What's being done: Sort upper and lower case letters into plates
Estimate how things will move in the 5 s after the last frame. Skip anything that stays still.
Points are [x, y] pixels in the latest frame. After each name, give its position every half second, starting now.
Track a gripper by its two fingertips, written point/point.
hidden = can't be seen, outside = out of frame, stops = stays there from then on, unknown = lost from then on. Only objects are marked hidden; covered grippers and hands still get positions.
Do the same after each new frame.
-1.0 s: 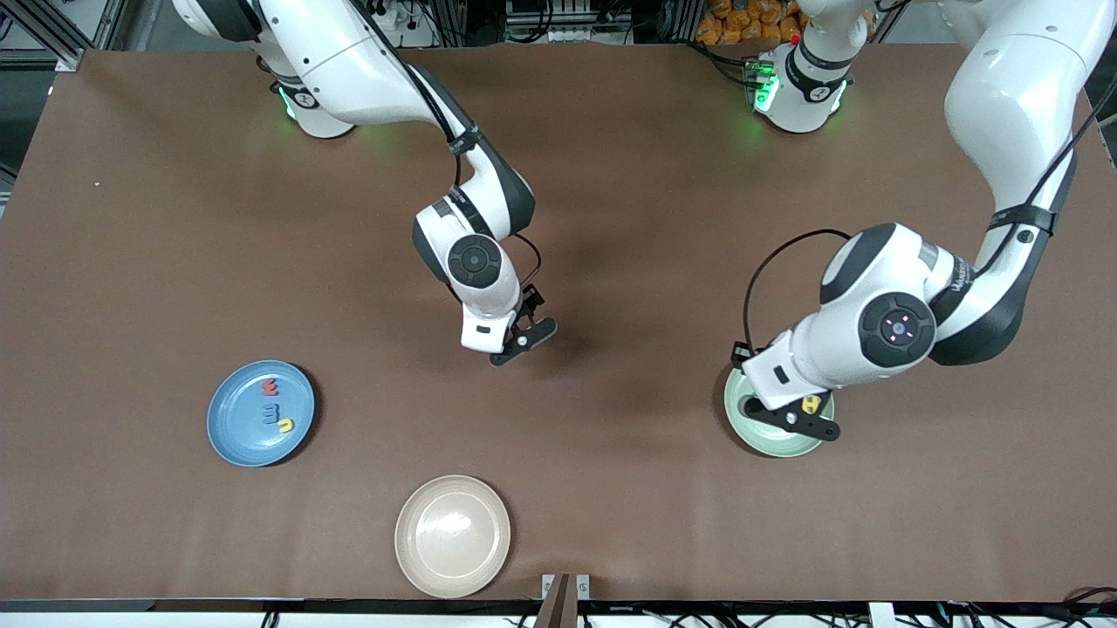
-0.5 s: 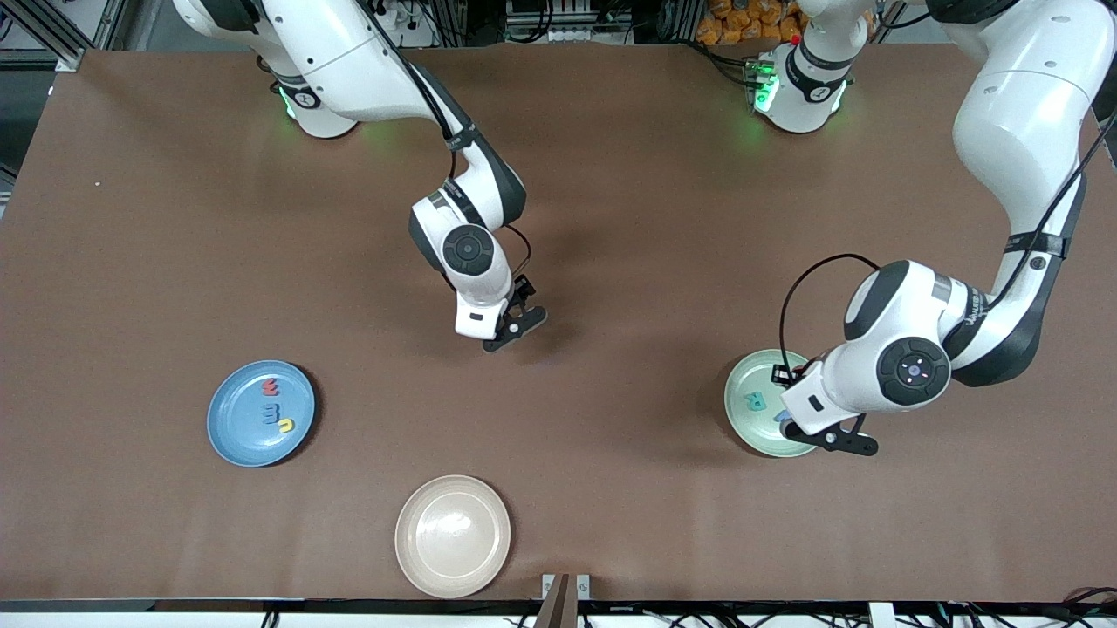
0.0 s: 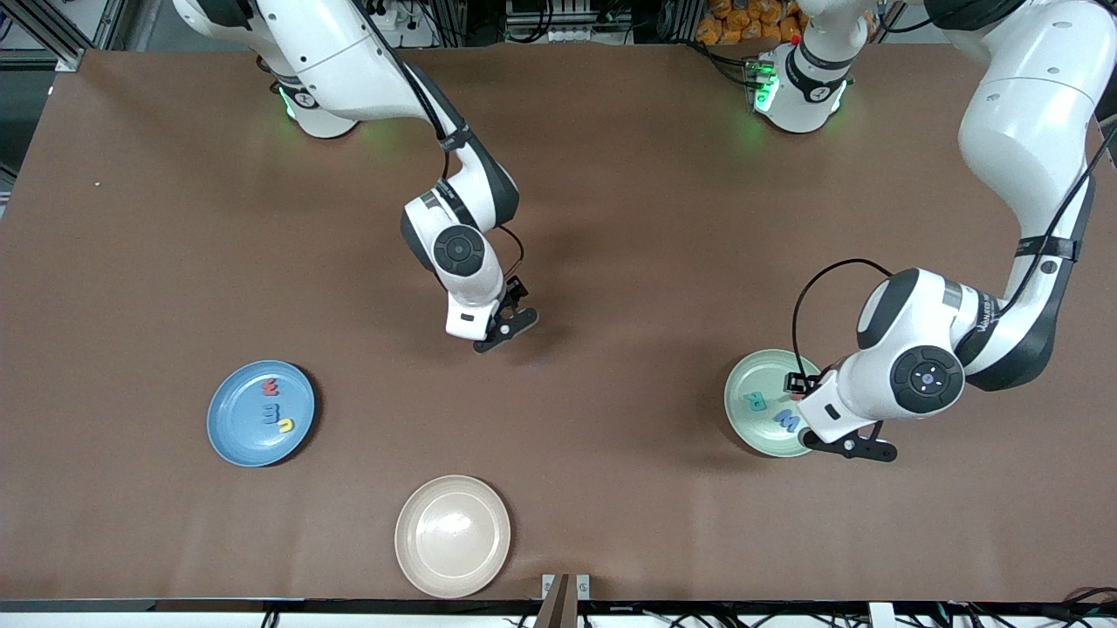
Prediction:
robot's left gripper: [797, 390]/[837, 395] [820, 400]/[880, 407] [879, 383]/[952, 386] [919, 364]/[995, 366] [956, 341]/[1033, 344] [967, 308]/[1047, 312] [992, 287]/[1069, 294] [995, 269]/[1074, 276] [998, 259]/[1078, 266] [1004, 253]/[1085, 260] [1005, 252]/[1086, 258]
robot's right gripper: [474, 328]/[512, 305] [476, 329]/[499, 316] [474, 333]/[489, 325] [345, 384]/[363, 379] [204, 412]/[228, 411] [177, 410]/[229, 406] [161, 363]/[219, 354] [127, 305]/[191, 295] [38, 245]/[116, 235] stops

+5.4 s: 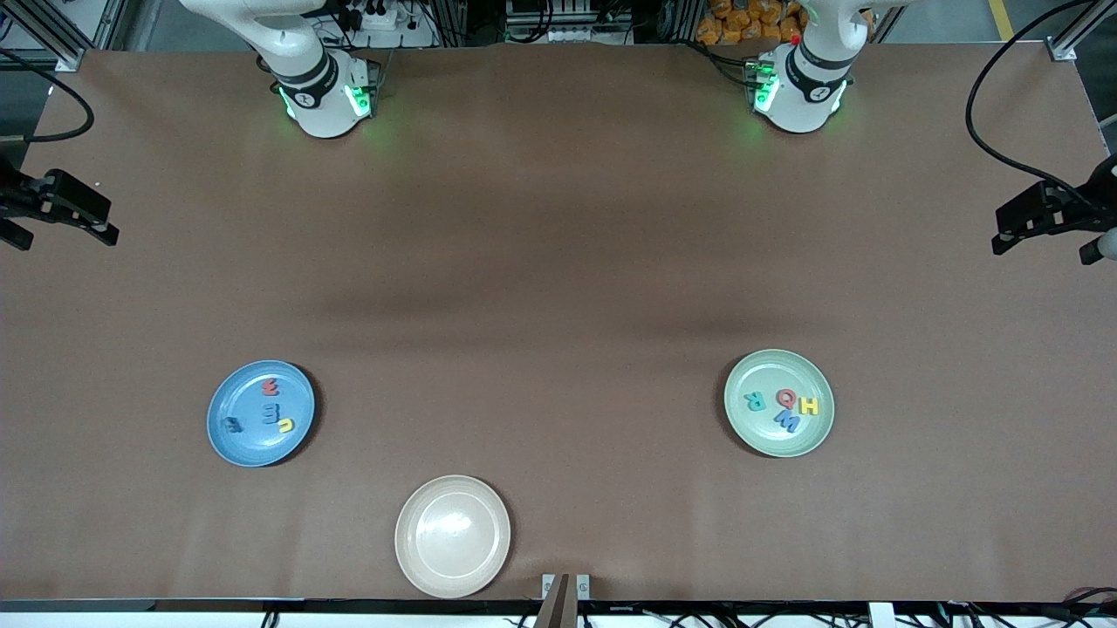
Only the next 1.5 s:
robot's left gripper: [997, 250]/[1078, 258] [972, 246]/[1054, 257] [968, 241]/[1050, 251] [960, 237]/[1039, 241]

